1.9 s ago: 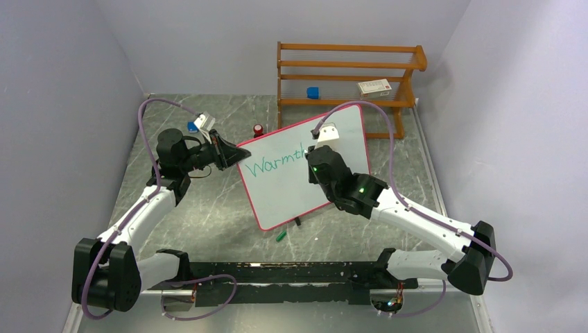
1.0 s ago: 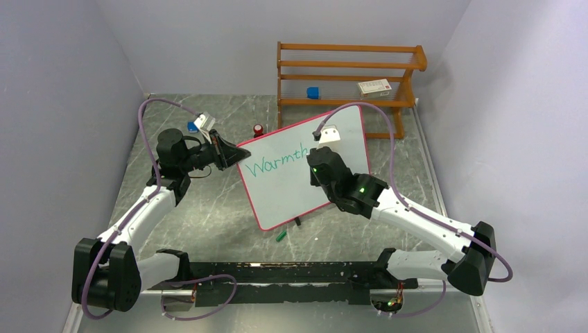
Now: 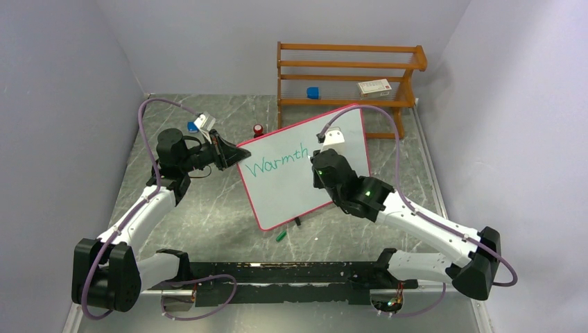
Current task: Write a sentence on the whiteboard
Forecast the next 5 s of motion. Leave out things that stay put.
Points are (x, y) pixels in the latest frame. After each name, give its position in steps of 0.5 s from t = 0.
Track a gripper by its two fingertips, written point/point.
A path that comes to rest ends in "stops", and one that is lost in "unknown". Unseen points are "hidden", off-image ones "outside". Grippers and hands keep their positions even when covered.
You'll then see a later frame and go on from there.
white marker with green ink: (317, 164) (322, 158) (327, 152) (329, 149) (330, 150) stops
robot's right gripper: (315, 166)/(317, 166) (327, 157)/(329, 157) (328, 154)/(330, 154) (328, 152)/(330, 152) (328, 152)/(331, 152) (330, 156)/(332, 156) stops

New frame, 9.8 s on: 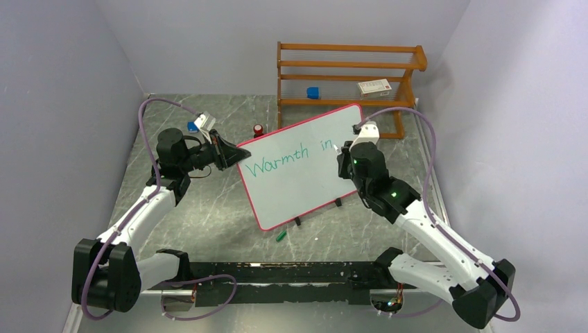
white marker with green ink: (342, 154) (330, 162) (302, 188) (291, 198) (283, 198) (280, 197) stops
robot's right gripper: (340, 156)/(343, 156) (330, 164)/(332, 163) (302, 190)/(305, 189) (291, 200)/(294, 199) (287, 199)/(290, 198) (286, 197)/(288, 196) (285, 195)/(288, 194) (285, 193)/(287, 192) (283, 192)/(286, 191) (282, 194)/(285, 193) (284, 200)/(287, 199)

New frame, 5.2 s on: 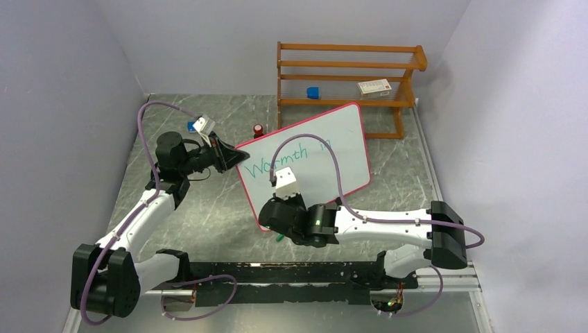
white marker with green ink: (278, 197) (277, 202) (280, 201) (280, 197) (279, 195) (280, 194) (282, 192) (288, 191) stops
robot's right gripper: (286, 203)/(288, 203) (286, 212)/(288, 211) (284, 206)/(287, 205) (283, 201)/(285, 200) (282, 199)/(284, 198) (282, 199)/(285, 198) (286, 197)/(288, 196) (289, 196)/(291, 196) stops

